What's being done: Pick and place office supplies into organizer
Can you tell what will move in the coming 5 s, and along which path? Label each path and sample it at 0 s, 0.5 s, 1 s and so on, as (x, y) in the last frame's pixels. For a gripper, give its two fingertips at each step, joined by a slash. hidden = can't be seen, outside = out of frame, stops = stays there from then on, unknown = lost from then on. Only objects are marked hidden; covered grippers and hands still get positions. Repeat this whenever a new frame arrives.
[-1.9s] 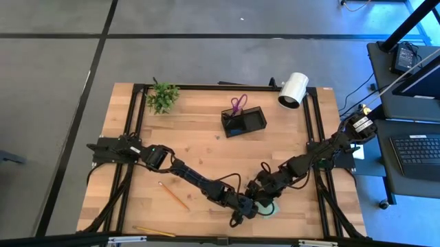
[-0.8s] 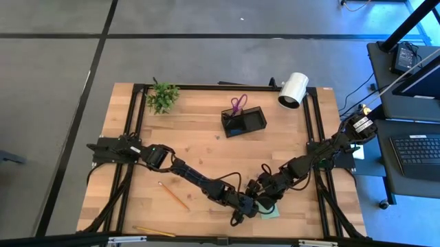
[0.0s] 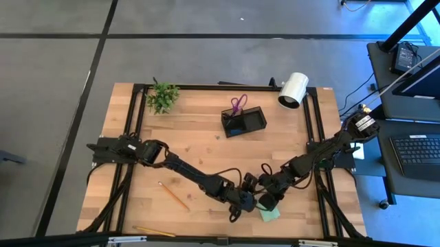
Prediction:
mint green sticky note pad: (269, 212) (254, 190) (252, 153) (250, 123) (252, 119) (253, 118) (254, 121) stops
robot's left gripper: (257, 193)/(254, 198) (251, 178)/(249, 184) (216, 147)/(217, 153) (208, 146)/(209, 152) stops
robot's right gripper: (266, 207)/(267, 206) (255, 185)/(255, 184) (251, 145)/(251, 145) (255, 118)/(256, 118) (256, 113)/(257, 114) (257, 112)/(257, 113) (257, 117)/(258, 117) (255, 117)/(256, 118) (255, 118)/(256, 118) (253, 117)/(257, 122) (247, 113)/(252, 117)

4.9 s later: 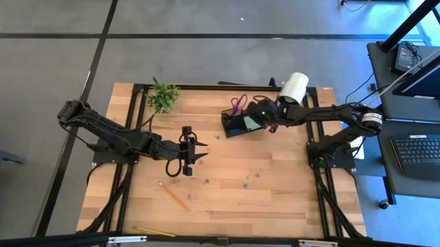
robot's right gripper: (249, 116)/(254, 120) (244, 117)/(248, 116) (247, 144)/(249, 137) (262, 167)/(262, 159) (259, 177)/(258, 169) (258, 179)/(257, 171) (258, 176)/(258, 174) (248, 158)/(248, 155) (237, 127)/(238, 124) (236, 131)/(236, 128) (231, 130)/(231, 127)

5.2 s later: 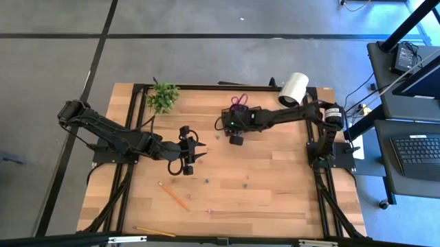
robot's right gripper: (231, 125)/(232, 123) (232, 122)/(233, 119) (232, 122)/(233, 119) (234, 125)/(236, 120) (241, 156)/(244, 151) (244, 179)/(246, 173) (241, 188)/(243, 182) (242, 189)/(245, 183) (245, 189)/(247, 183) (245, 191)/(247, 186) (246, 190)/(247, 187)

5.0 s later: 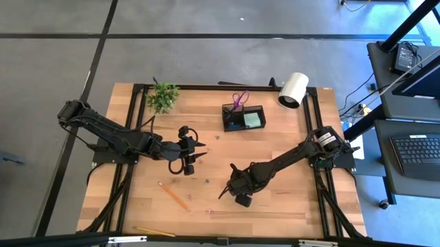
robot's right gripper: (246, 190)/(247, 187) (247, 188)/(248, 185) (245, 160)/(246, 157) (239, 130)/(240, 127) (233, 121)/(235, 118) (233, 123)/(234, 120) (235, 127)/(236, 124) (234, 125)/(236, 123) (235, 125)/(237, 122) stops

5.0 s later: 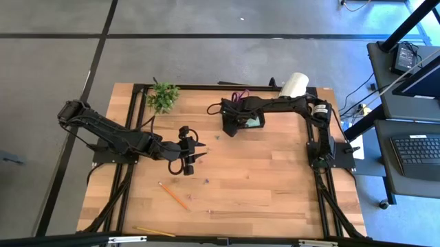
robot's right gripper: (234, 123)/(238, 120) (232, 124)/(236, 119) (217, 130)/(221, 124) (215, 133)/(220, 128) (217, 137)/(221, 132) (215, 139)/(219, 134) (216, 140)/(220, 135) (217, 139)/(219, 137) (218, 139)/(219, 137) (224, 128)/(225, 126) (227, 119)/(229, 117)

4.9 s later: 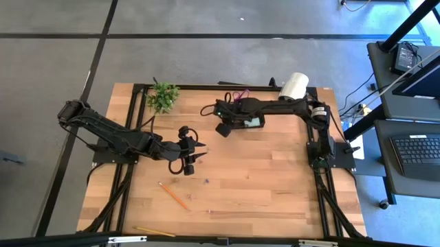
robot's left gripper: (206, 146)/(207, 152) (206, 146)/(207, 152) (206, 146)/(207, 152) (206, 146)/(207, 152) (206, 149)/(207, 156) (198, 168)/(197, 175) (193, 156)/(191, 162) (195, 149)/(193, 155) (195, 149)/(194, 155) (201, 147)/(198, 152) (209, 150)/(206, 155)
robot's right gripper: (227, 120)/(229, 118) (228, 119)/(230, 116) (228, 119)/(230, 116) (224, 126)/(227, 122) (215, 143)/(218, 140) (212, 150)/(215, 146) (240, 143)/(244, 140) (251, 142)/(253, 140) (256, 137)/(258, 135) (261, 141)/(263, 139) (259, 142)/(261, 140)

